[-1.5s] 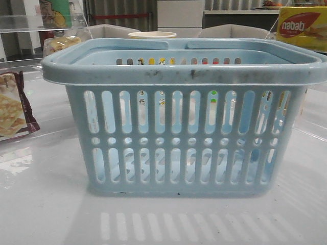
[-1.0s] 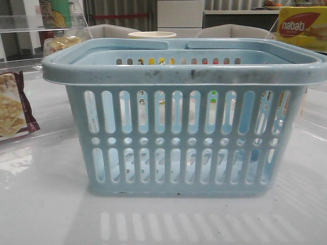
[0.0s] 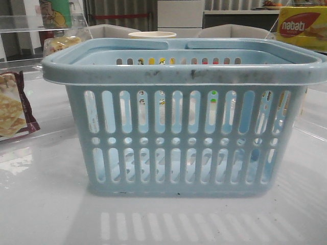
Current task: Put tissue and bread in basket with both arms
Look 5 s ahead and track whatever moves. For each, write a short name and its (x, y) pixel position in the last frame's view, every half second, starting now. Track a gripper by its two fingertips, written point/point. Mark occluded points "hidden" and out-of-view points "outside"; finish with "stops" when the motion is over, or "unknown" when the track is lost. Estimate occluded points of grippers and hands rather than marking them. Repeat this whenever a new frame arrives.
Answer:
black and white tissue pack: hidden hidden hidden hidden hidden hidden hidden hidden (247, 29) (240, 93) (233, 157)
robot's right gripper: outside outside outside outside outside outside outside outside (233, 6)/(251, 7) outside outside

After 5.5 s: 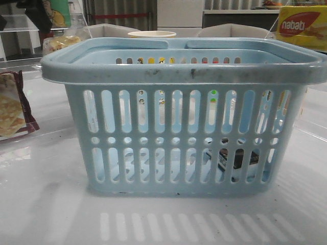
bread in clear wrapper: (63, 47) (63, 47) (62, 48) (57, 43) hidden (151, 121) (150, 122) stops
robot's left gripper: (9, 24)/(43, 24) (41, 42)/(68, 40) (54, 52)/(65, 52) outside outside outside outside outside outside outside outside

